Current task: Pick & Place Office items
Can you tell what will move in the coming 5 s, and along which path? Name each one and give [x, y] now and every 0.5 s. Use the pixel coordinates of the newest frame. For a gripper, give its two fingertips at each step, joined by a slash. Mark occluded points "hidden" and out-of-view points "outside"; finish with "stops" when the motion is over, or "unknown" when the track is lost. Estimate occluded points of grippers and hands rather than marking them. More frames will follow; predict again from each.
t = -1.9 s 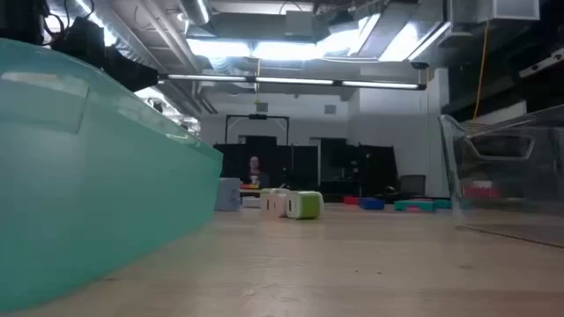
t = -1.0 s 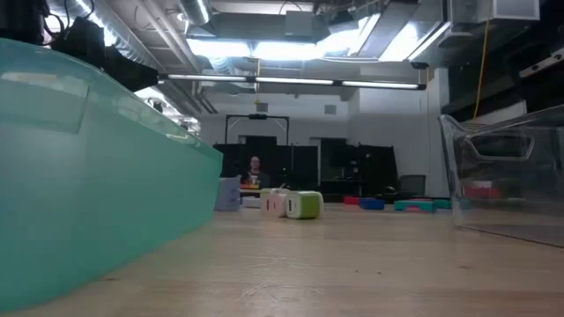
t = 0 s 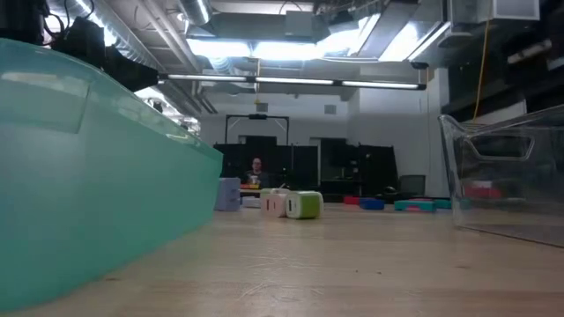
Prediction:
robot's left gripper: [160, 82]/[161, 76] [160, 82]/[161, 76] [158, 67]/[159, 59] [149, 34]/[148, 22] [149, 30]/[145, 15] [155, 43]/[151, 28] [153, 21]/[147, 4] outside [198, 11]/[200, 3] [204, 35]/[211, 22] [209, 46]/[217, 32]
robot's right gripper: outside outside [466, 22]/[464, 30] [462, 40]/[461, 47] [462, 46]/[461, 52] [460, 42]/[459, 49] outside outside outside [379, 79]/[392, 82] [389, 164]/[400, 164]

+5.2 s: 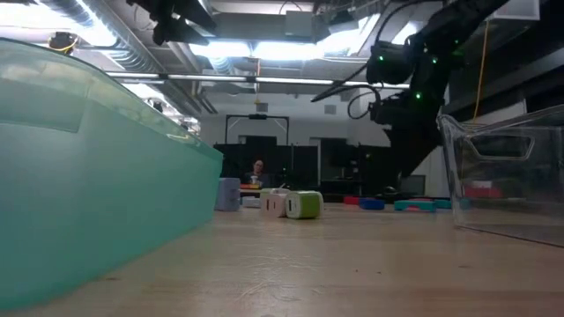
teal rectangular eraser: [414, 205] [414, 205] [414, 205] [414, 205] [414, 205] [414, 205] [392, 184] [455, 124] [518, 65] [556, 68] [560, 164]
robot's left gripper: [210, 46]/[217, 31] [210, 46]/[218, 29] [210, 46]/[219, 28] [215, 35]/[225, 18] [215, 36]/[225, 17] [214, 38]/[224, 19] [217, 32]/[226, 14] [220, 26]/[229, 8] stops
robot's right gripper: [390, 176]/[401, 178] [402, 188]/[410, 190] [389, 172]/[401, 172] [395, 181]/[403, 181] [411, 208]/[414, 205] [414, 216]/[416, 214] [380, 180]/[386, 184] [369, 21]/[367, 43] outside outside [501, 31]/[506, 94]

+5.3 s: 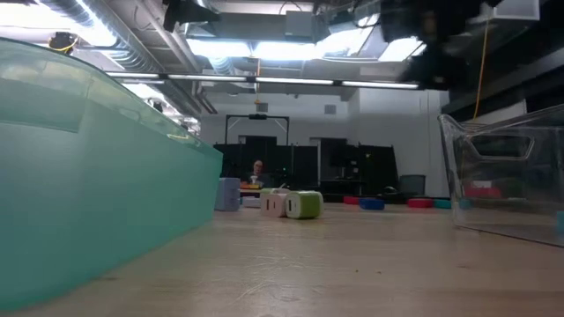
dark blue eraser: [371, 203] [371, 203] [371, 203] [371, 203] [373, 203] [371, 203] [336, 163] hidden hidden [499, 81] [532, 190]
robot's right gripper: [374, 35]/[386, 78] [337, 125]/[363, 144] [343, 163]/[370, 169] [347, 172]/[374, 179] [356, 206]/[384, 210] [363, 211]/[376, 213] [320, 161]/[331, 167] [295, 23]/[298, 38] outside [547, 87]/[558, 108] [527, 102]/outside

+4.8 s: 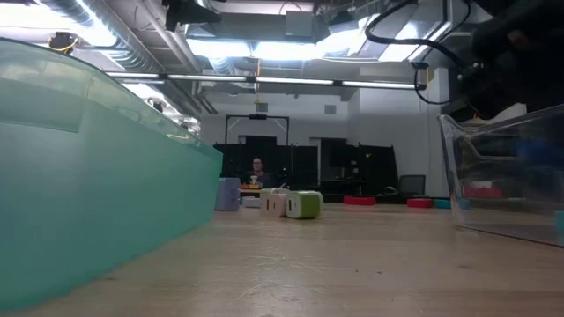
dark blue eraser: [540, 151] [527, 217] stops
robot's left gripper: [223, 21]/[230, 3] [223, 21]/[230, 3] [223, 21]/[230, 3] [223, 21]/[230, 2] [222, 22]/[230, 3] [220, 27]/[229, 7] [219, 29]/[228, 10] [219, 29]/[228, 10] stops
robot's right gripper: [560, 137]/outside [436, 10]/[463, 63] [344, 11]/[356, 30] [365, 73]/[374, 80] [369, 133]/[385, 138] [348, 156]/[363, 160] [353, 158]/[367, 161] [349, 161]/[364, 164] [348, 162]/[363, 165] [368, 157]/[383, 157] [345, 155]/[361, 158]

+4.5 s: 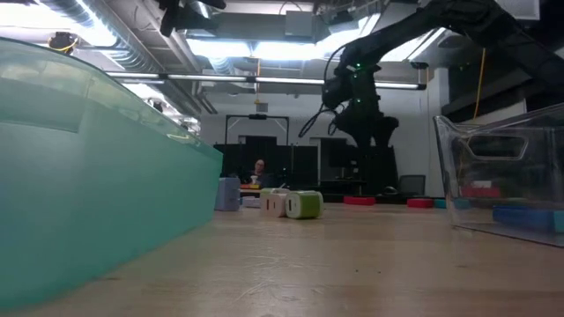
teal rectangular eraser: [561, 222] [561, 222] [561, 222] [561, 222] [561, 222] [561, 222] [561, 222] [550, 220] [542, 218] [534, 217] [526, 216]
dark blue eraser: [525, 217] [525, 217] [525, 217] [525, 217] [525, 217] [525, 217] [525, 217] [502, 215] [489, 214] [480, 213] [472, 212]
clear plastic bin: [505, 174] [505, 174] [505, 174] [505, 174] [505, 174] [505, 174] [505, 174] [500, 175] [496, 176] [493, 176] [491, 175]
robot's right gripper: [368, 157]/[383, 157] [345, 155]/[361, 158] [354, 168]/[370, 170] [352, 158]/[365, 161] [324, 177]/[344, 182] [343, 188]/[367, 190] [359, 192]/[382, 192] [364, 192]/[382, 193] [366, 193]/[380, 195] [363, 198]/[374, 198] [357, 188]/[366, 188]

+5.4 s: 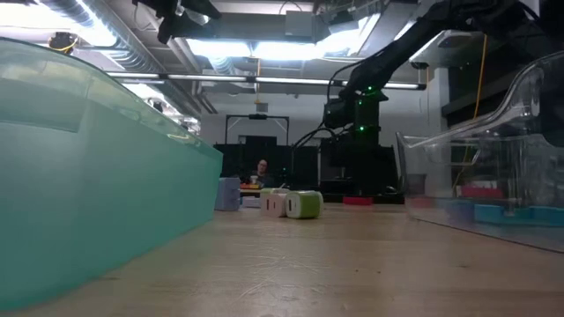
robot's left gripper: [215, 38]/[223, 20] [212, 42]/[221, 26] [211, 44]/[220, 28] [210, 45]/[219, 28] [210, 45]/[219, 29] [210, 45]/[219, 29] [209, 47]/[218, 32] [213, 54]/[221, 41] [244, 130]/[237, 121] [268, 170]/[258, 169] [269, 191]/[258, 194]
robot's right gripper: [359, 190]/[366, 190] [359, 201]/[365, 200] [363, 207]/[367, 208] [344, 180]/[348, 181] [338, 157]/[341, 158] [388, 191]/[411, 192] [399, 155]/[419, 154] [443, 162]/[469, 163] [375, 73]/[398, 94] [376, 38]/[392, 64] [370, 23]/[383, 52]

